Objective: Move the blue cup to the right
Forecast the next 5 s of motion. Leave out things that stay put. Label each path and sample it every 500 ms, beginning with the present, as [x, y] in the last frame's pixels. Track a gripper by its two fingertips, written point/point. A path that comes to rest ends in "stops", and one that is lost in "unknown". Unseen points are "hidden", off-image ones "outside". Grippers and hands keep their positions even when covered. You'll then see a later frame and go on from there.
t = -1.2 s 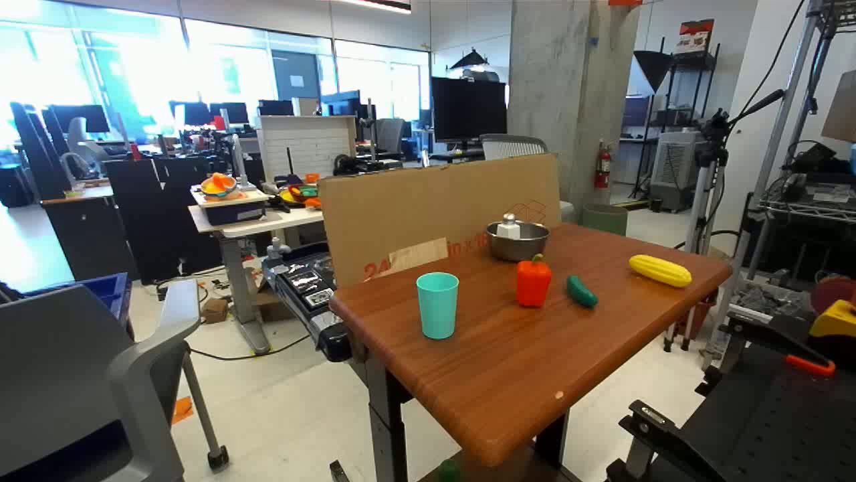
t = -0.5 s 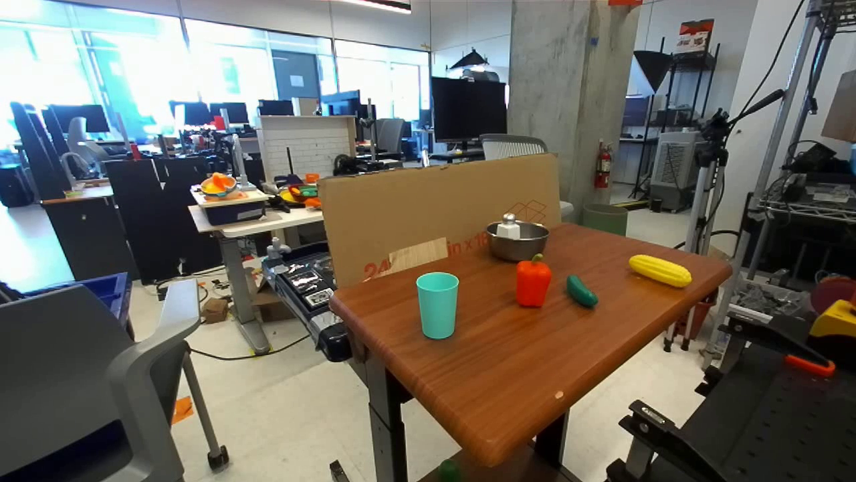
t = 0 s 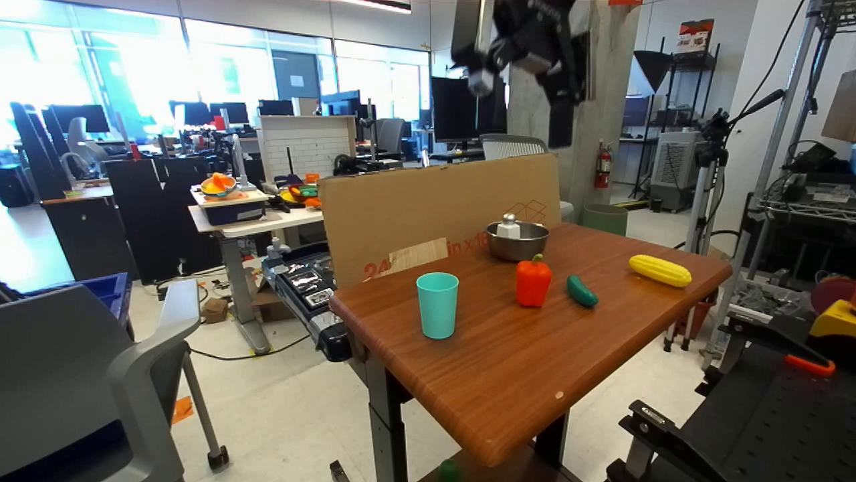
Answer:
teal blue plastic cup: [437, 305] [437, 305] [437, 305] [437, 305] [437, 305] [444, 305] [450, 303] [443, 294] [450, 223] [530, 174] [621, 172]
gripper: [558, 147]/[494, 132] [501, 246]/[439, 255] [472, 250]/[408, 259] [486, 230]/[423, 239] [503, 252]/[444, 268] [508, 278]/[461, 295] [489, 287]/[474, 292] [472, 278]/[471, 279] [452, 202]/[450, 203] [560, 145]/[559, 145] [650, 152]/[649, 152]

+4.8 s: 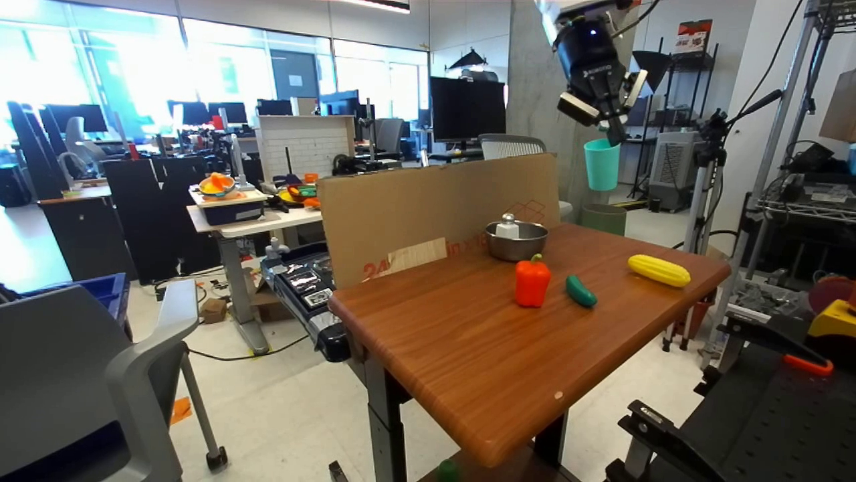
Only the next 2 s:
teal blue plastic cup: [602, 165] [651, 182] [655, 203] [661, 226] [663, 238]
gripper: [624, 144]/[623, 145] [674, 163]/[672, 164] [677, 189]/[675, 189] [682, 214]/[681, 214] [689, 229]/[687, 229]

